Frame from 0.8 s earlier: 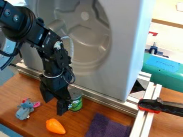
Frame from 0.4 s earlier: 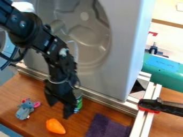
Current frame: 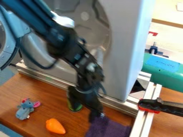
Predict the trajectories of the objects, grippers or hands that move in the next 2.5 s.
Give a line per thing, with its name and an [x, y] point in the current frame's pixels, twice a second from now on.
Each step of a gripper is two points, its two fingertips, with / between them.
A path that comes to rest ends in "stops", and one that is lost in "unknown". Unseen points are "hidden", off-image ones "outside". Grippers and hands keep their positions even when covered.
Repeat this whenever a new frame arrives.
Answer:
green tin can: [75, 100] [75, 100] [75, 100] [68, 99] [54, 96] [40, 89]
black robot gripper: [74, 110]/[91, 122] [86, 108]/[103, 118] [86, 106]/[104, 115] [77, 106]/[92, 115] [59, 103]/[73, 112] [37, 97]/[51, 105]

